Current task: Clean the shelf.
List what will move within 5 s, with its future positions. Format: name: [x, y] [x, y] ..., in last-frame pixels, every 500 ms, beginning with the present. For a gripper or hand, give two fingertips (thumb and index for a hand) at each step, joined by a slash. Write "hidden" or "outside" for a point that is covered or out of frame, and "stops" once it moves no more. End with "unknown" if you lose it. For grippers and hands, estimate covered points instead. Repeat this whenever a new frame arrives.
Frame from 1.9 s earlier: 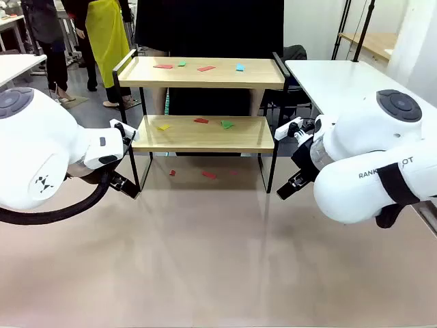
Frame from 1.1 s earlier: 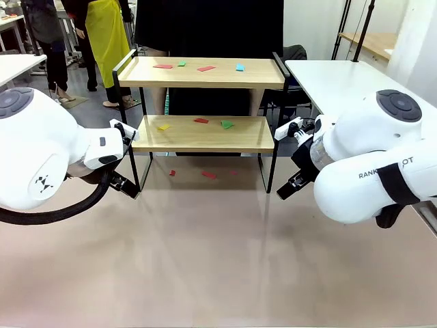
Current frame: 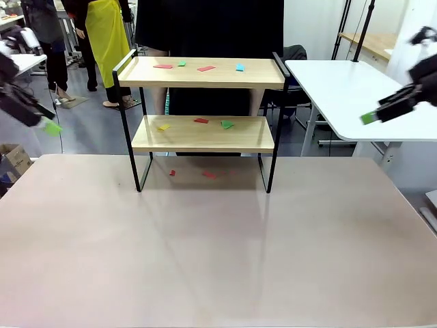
turquoise microfiber duster: [167, 108] [167, 108] [167, 108] [167, 108] [167, 108] [167, 108] [167, 108] [164, 108] [141, 98] [115, 84] [114, 88]
hand on the left: outside outside outside outside outside outside outside outside [127, 104]/[127, 118] [103, 75]/[102, 93] [101, 81]/[102, 98]
robot's left gripper: [52, 134]/[51, 119] [26, 139]/[35, 121] outside/[17, 111] outside/[2, 117] outside/[10, 116] outside/[16, 120] [1, 137]/[20, 120] stops
robot's right gripper: [386, 106]/[369, 119] [406, 104]/[392, 119] [435, 92]/[428, 106] [431, 103]/[431, 113] [425, 112]/[425, 119] [424, 109]/[425, 117] [422, 113]/[422, 120] stops

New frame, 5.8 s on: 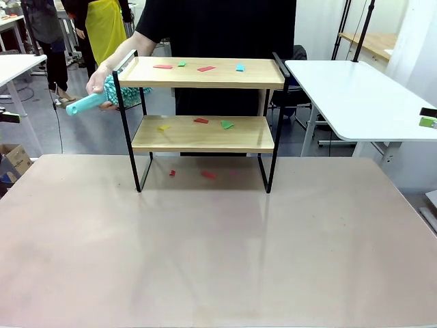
turquoise microfiber duster: [113, 94] [104, 87] [104, 89] [103, 90] [103, 92] [102, 92] [102, 92] [100, 91] [99, 91] [98, 94] [98, 95]
hand on the left: [98, 91]/[102, 106] [89, 87]/[94, 103] [89, 89]/[95, 105] [87, 91]/[94, 106] [87, 93]/[94, 109] [85, 93]/[93, 109] [83, 94]/[92, 109] [82, 93]/[90, 109] [82, 93]/[89, 109] [104, 116]/[114, 126] outside
robot's left gripper: [1, 136]/[21, 120] [18, 91]/[29, 82] [56, 75]/[46, 64] [78, 102]/[58, 92] [83, 100]/[61, 91] [85, 109]/[56, 102] [81, 116]/[60, 110] [78, 114]/[70, 113] [75, 114]/[71, 113] stops

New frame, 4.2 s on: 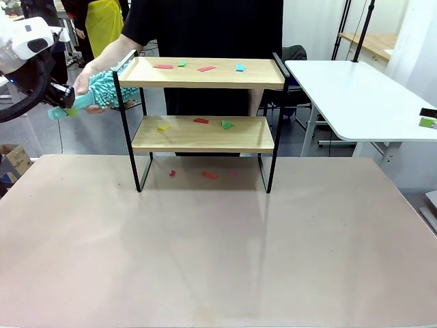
turquoise microfiber duster: [99, 92] [97, 95] [98, 96] [97, 97] [72, 103] [37, 131] [16, 176] [19, 179] [23, 181] stops
hand on the left: [79, 94]/[89, 110] [121, 130]/[131, 136] outside outside outside outside outside outside outside outside outside
robot's left gripper: [75, 114]/[71, 113] [73, 116]/[69, 115] [74, 116]/[70, 115] [74, 116]/[70, 115] [28, 103]/[24, 102] outside outside outside outside stops

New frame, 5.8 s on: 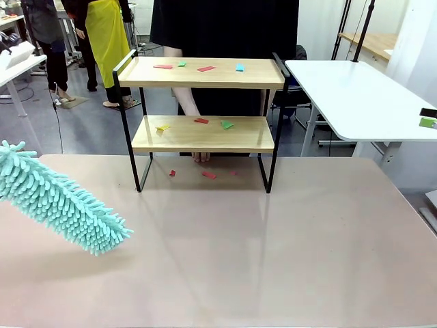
turquoise microfiber duster: [25, 182] [83, 185] [141, 187] [180, 185] [203, 184] [210, 184] [218, 184] [228, 176] [234, 169] [240, 167] [248, 168]
hand on the left: [208, 148]/[208, 161] [203, 141]/[201, 154] [198, 135]/[194, 147] outside outside outside outside outside outside outside outside
robot's left gripper: outside outside [58, 175]/[60, 171] [125, 200]/[124, 196] [137, 202]/[136, 198] [152, 198]/[150, 196] [182, 204]/[179, 202] [204, 203]/[200, 202] [218, 198]/[214, 198] [235, 188]/[231, 188] [240, 194]/[236, 195]

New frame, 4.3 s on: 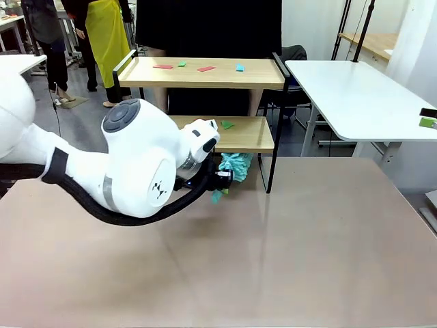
turquoise microfiber duster: [235, 166] [247, 167] [249, 169] [250, 170] [245, 172] [227, 172] [197, 173] [170, 174] [157, 174] [158, 174] [161, 174]
robot's left gripper: [226, 193]/[221, 193] [241, 193]/[237, 193] [250, 197]/[246, 197] [250, 198]/[246, 198] [244, 202]/[239, 203] [226, 205]/[221, 206] [192, 206]/[188, 206] [163, 206]/[158, 206] [144, 209]/[139, 208] [146, 206]/[142, 204] [151, 204]/[146, 202]

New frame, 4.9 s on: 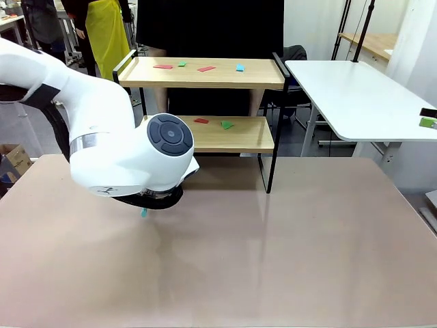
turquoise microfiber duster: [160, 174] [168, 176] [176, 179] [184, 182] [138, 180] [136, 184] [71, 178] [10, 177] [4, 178] stops
robot's left gripper: [148, 205]/[144, 204] [158, 202]/[154, 201] [164, 207]/[160, 205] [132, 199]/[129, 195] [74, 186]/[73, 182] [72, 188]/[71, 184] outside outside outside stops

